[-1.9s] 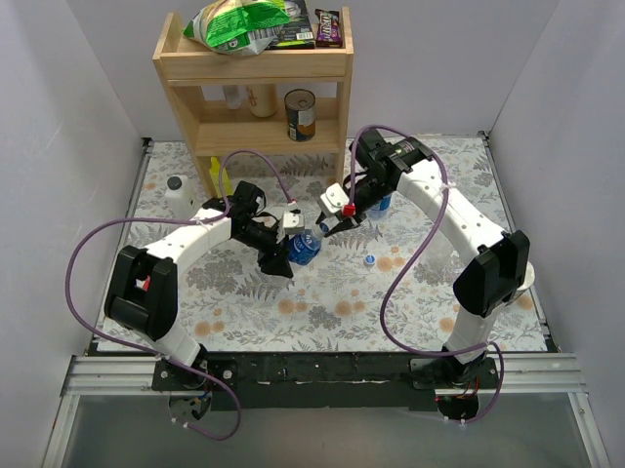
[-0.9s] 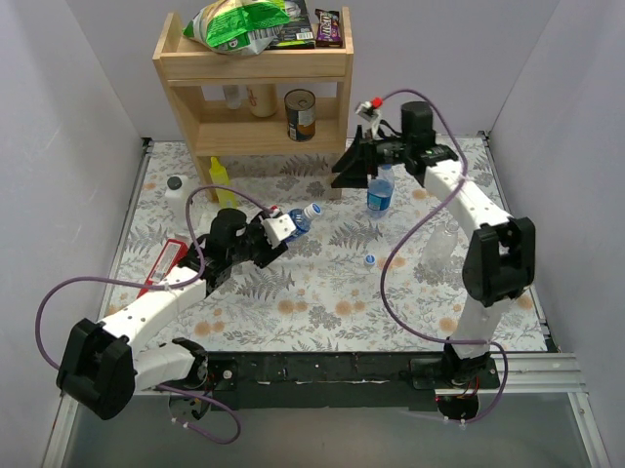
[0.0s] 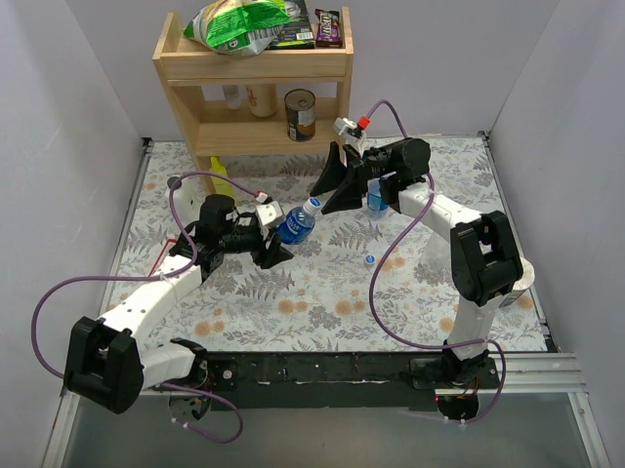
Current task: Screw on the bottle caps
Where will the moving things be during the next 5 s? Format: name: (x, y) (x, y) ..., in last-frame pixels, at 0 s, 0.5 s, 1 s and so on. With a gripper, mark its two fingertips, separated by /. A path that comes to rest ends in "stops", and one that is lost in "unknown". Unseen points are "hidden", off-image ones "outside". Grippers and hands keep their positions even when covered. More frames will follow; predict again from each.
dark-blue label bottle: (294, 228) (297, 227) (297, 233) (297, 236) (296, 239) (295, 240) (292, 226) (285, 219) (296, 225) (296, 225) (293, 215)
robot's left gripper: (287, 239)/(293, 254) (290, 238)/(296, 253) (289, 243)/(294, 258) (287, 248)/(291, 263) (287, 248)/(290, 264) (287, 247)/(290, 262) (271, 227)/(280, 241) (278, 233)/(286, 246) (290, 239)/(296, 253) (291, 240)/(297, 253) (286, 231)/(296, 242)
robot's right gripper: (321, 209)/(310, 193) (319, 211)/(308, 195) (319, 120)/(325, 84) (318, 226)/(306, 201) (329, 238)/(316, 219) (321, 231)/(314, 220) (310, 205)/(313, 202) (337, 190)/(335, 170) (315, 201)/(310, 181) (311, 201)/(308, 190) (302, 186)/(304, 181)

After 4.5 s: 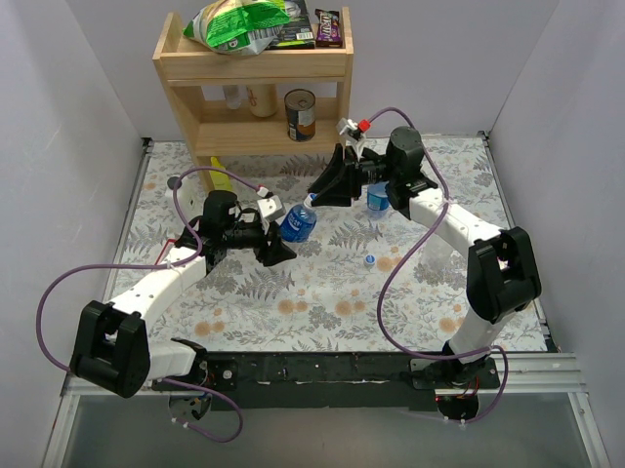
dark-blue label bottle: (296, 225) (293, 215) (320, 192) (327, 197) (331, 199) stops
clear unlabelled bottle: (438, 249) (438, 249) (438, 249) (438, 249) (438, 249) (438, 249) (438, 249) (438, 249) (436, 248) (436, 239) (404, 218)
robot's left gripper: (291, 240)/(297, 253) (285, 230)/(296, 242) (271, 237)/(292, 259) (269, 240)/(290, 263) (270, 240)/(290, 263) (270, 240)/(290, 263) (275, 233)/(296, 254) (281, 235)/(299, 259) (282, 241)/(298, 265) (288, 241)/(301, 266) (290, 245)/(301, 270)
robot's right gripper: (310, 201)/(307, 191) (302, 185)/(304, 180) (321, 168)/(324, 161) (326, 177)/(329, 170) (327, 176)/(330, 167) (324, 183)/(334, 160) (385, 163)/(403, 140) (451, 230)/(471, 213) (440, 236)/(456, 215) (443, 216)/(445, 214) (440, 236)/(445, 226)

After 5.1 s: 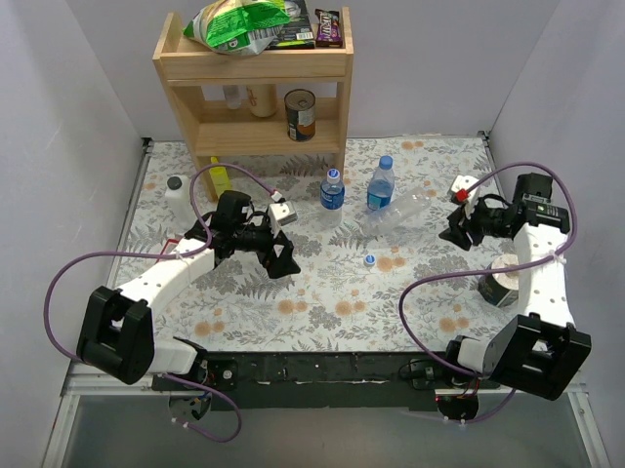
clear unlabelled bottle: (395, 214) (388, 231) (383, 230) (383, 230) (386, 231) (373, 208) (343, 172) (347, 200) (341, 221) (326, 233) (326, 233)
robot's left gripper: (290, 244)/(301, 270) (287, 246)/(299, 272) (285, 249)/(297, 274) (283, 248)/(296, 273) (286, 244)/(299, 268) (313, 172)/(326, 192) (334, 162)/(341, 175) (345, 170)/(346, 178) (329, 207)/(330, 221) (326, 212)/(327, 226) (326, 211)/(327, 225)
robot's right gripper: (438, 235)/(446, 219) (413, 244)/(413, 221) (402, 236)/(399, 211) (402, 239)/(399, 214) (409, 251)/(407, 240) (365, 213)/(367, 200) (344, 197)/(346, 186) (335, 209)/(339, 185) (335, 201)/(336, 174) (316, 207)/(316, 185) (308, 203)/(309, 193)

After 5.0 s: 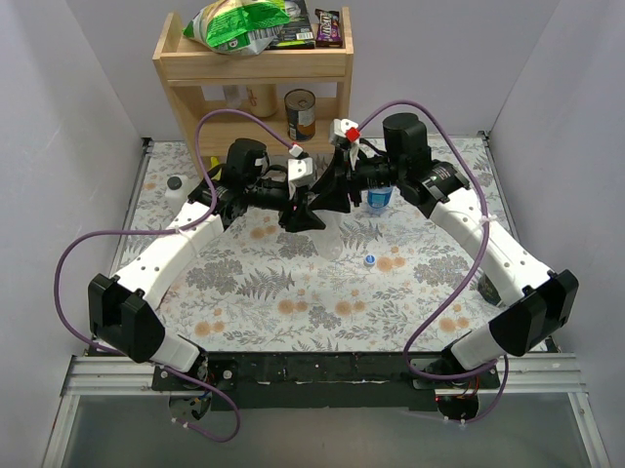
clear unlabelled bottle: (326, 233) (326, 228) (323, 211) (323, 187) (323, 186) (315, 197) (299, 232) (290, 257) stops
robot's left gripper: (326, 211)/(327, 225) (323, 201)/(328, 233) (308, 220)/(323, 244) (325, 197)/(344, 214) (333, 201)/(344, 216) (326, 210)/(333, 223) (297, 249)/(300, 267) (285, 267)/(287, 285) stops
robot's right gripper: (308, 204)/(309, 191) (307, 199)/(308, 193) (314, 182)/(316, 176) (318, 155)/(321, 150) (318, 152)/(321, 148) (327, 161)/(338, 146) (371, 222)/(373, 197) (384, 266)/(377, 246) (377, 274)/(369, 257) (372, 268)/(366, 253) (370, 267)/(366, 258)

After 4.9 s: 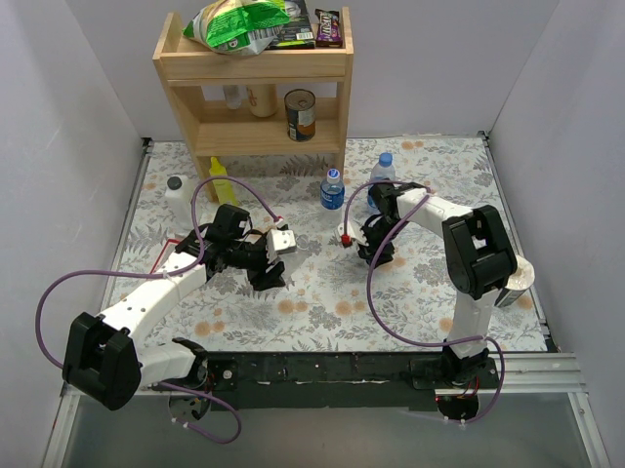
clear unlabelled bottle: (286, 257) (288, 264) (294, 269) (297, 269) (297, 267) (293, 260) (287, 252) (287, 252) (290, 256) (295, 260) (297, 259)
blue and white bottle cap: hidden hidden (313, 255) (315, 254) (315, 251) hidden hidden hidden (302, 234) (305, 242) hidden
robot's left gripper: (282, 266)/(285, 283) (285, 276)/(286, 294) (294, 281)/(293, 298) (295, 277)/(295, 295) (295, 275)/(296, 292) (287, 267)/(292, 284) (283, 259)/(292, 274) (282, 259)/(291, 274) (286, 262)/(294, 277) (298, 272)/(301, 289) (300, 272)/(303, 287)
robot's right gripper: (371, 268)/(367, 258) (366, 254)/(363, 245) (318, 256)/(312, 245) (317, 263)/(310, 252) (315, 262)/(309, 251) (307, 249)/(305, 239) (298, 234)/(300, 225) (297, 234)/(301, 224) (307, 248)/(311, 220) (314, 255)/(302, 218) (315, 269)/(297, 234)

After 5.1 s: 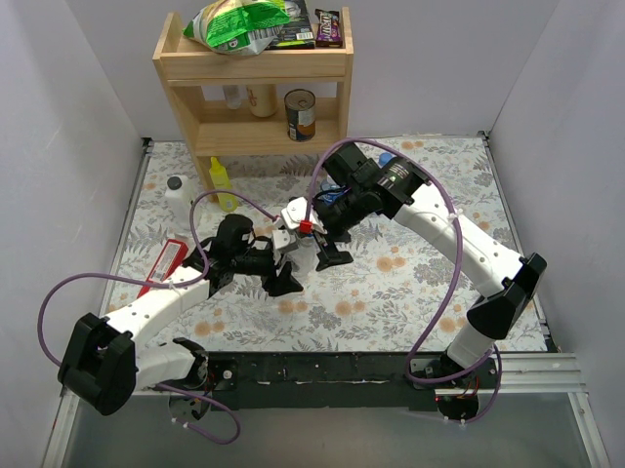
clear unlabelled bottle: (297, 259) (295, 256) (290, 251) (290, 249) (291, 249) (292, 248) (291, 245) (290, 241) (291, 242) (292, 238) (288, 234)
blue and white bottle cap: hidden hidden hidden (297, 224) (300, 224) (302, 222) (300, 219) (297, 216) (301, 216) (301, 210) (295, 208)
robot's left gripper: (299, 271)/(303, 287) (296, 268)/(301, 283) (293, 262)/(299, 276) (291, 266)/(295, 281) (292, 263)/(296, 278) (291, 262)/(296, 277) (290, 263)/(295, 277) (290, 258)/(295, 273) (293, 255)/(297, 271) stops
robot's right gripper: (315, 269)/(297, 234) (312, 263)/(298, 228) (321, 268)/(310, 233) (318, 232)/(312, 196) (304, 255)/(291, 219) (306, 254)/(293, 218) (310, 252)/(300, 218) (322, 242)/(316, 209) (305, 243)/(297, 212) (306, 245)/(298, 213) (323, 238)/(321, 209)

